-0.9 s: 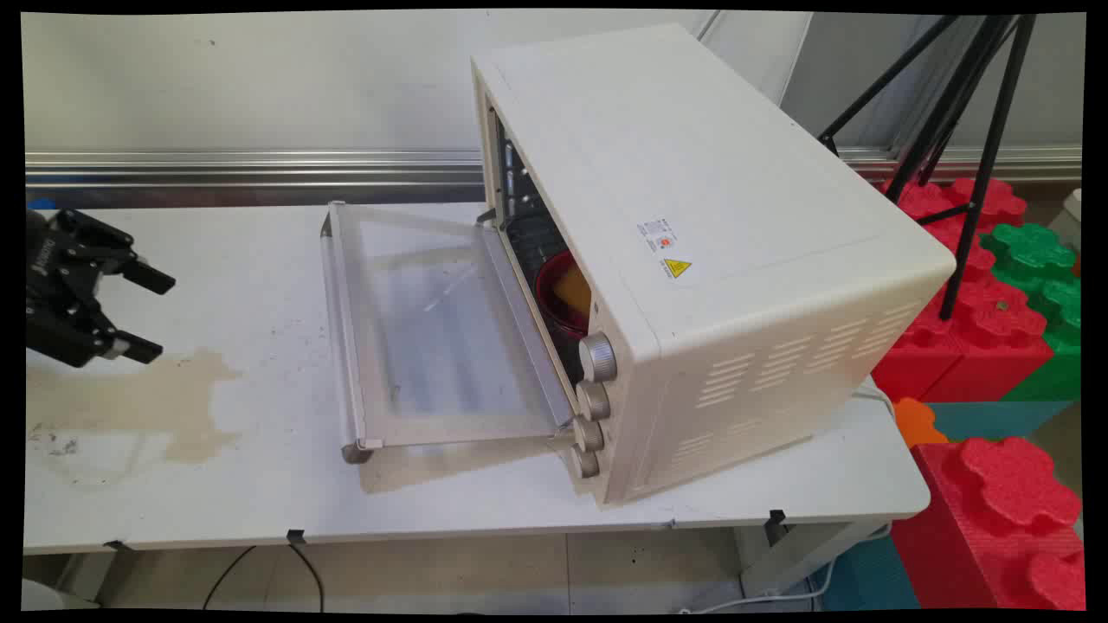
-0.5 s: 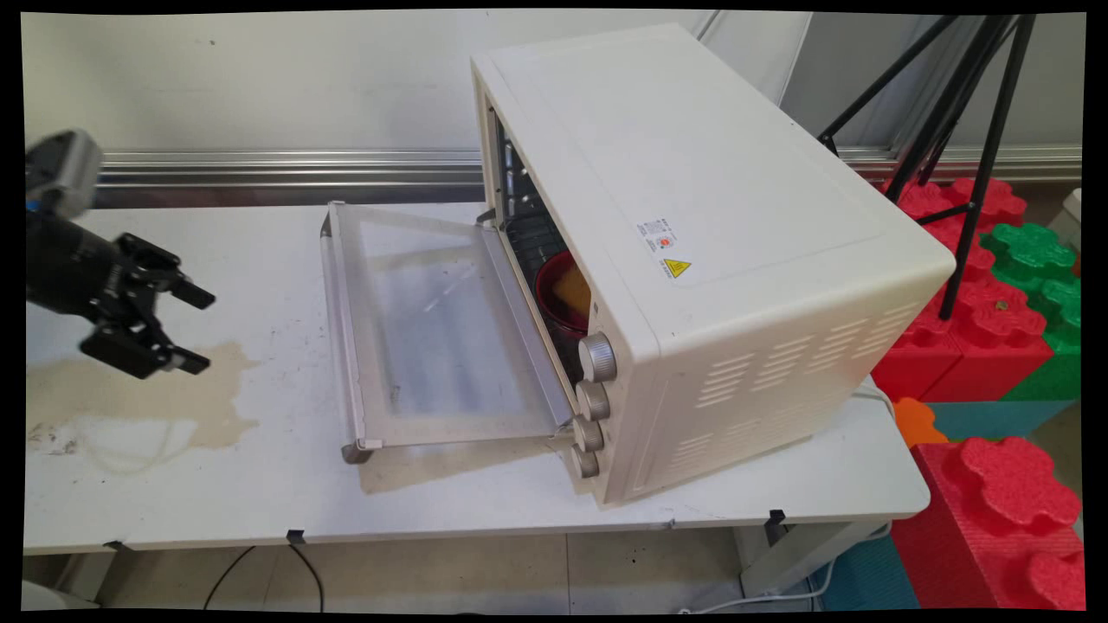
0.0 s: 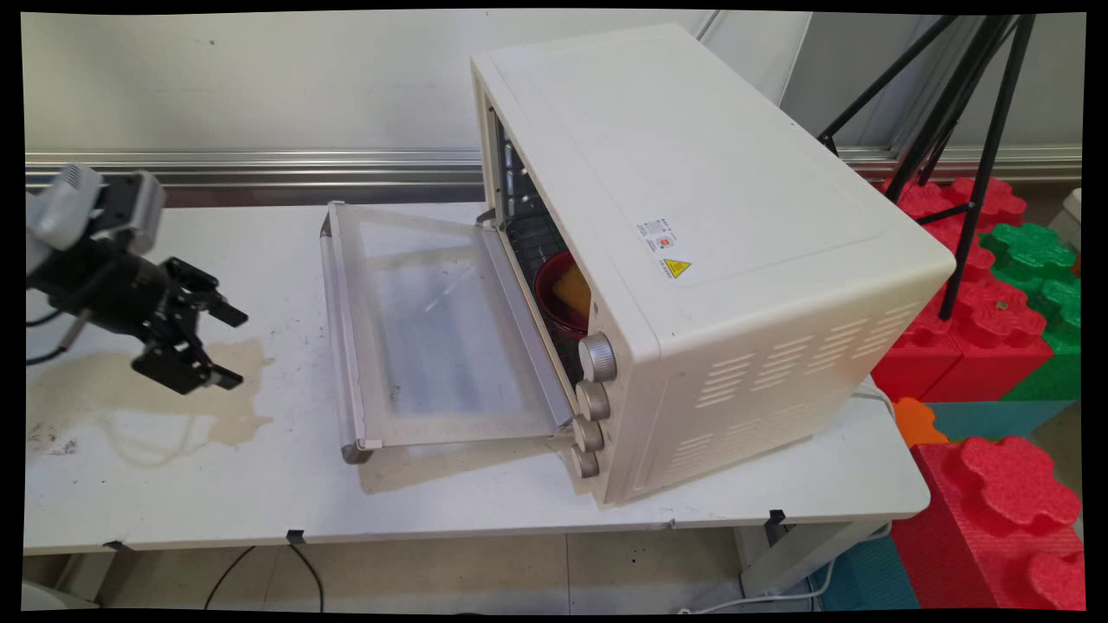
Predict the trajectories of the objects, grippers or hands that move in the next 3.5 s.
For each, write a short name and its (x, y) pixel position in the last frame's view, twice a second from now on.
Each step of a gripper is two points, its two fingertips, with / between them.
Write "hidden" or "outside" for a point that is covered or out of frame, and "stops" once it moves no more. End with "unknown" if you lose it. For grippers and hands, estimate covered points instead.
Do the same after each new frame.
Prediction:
glass oven door: (443, 331) (443, 331) (443, 329) (443, 327) (447, 322) (472, 293) (497, 265) (514, 246)
black robot gripper: (246, 318)/(239, 379) (290, 330)/(288, 387) (313, 337)/(312, 378) (336, 345)/(335, 369) (360, 346)/(359, 355) (395, 305)/(394, 314) (430, 264)/(429, 274) (454, 237)/(452, 247)

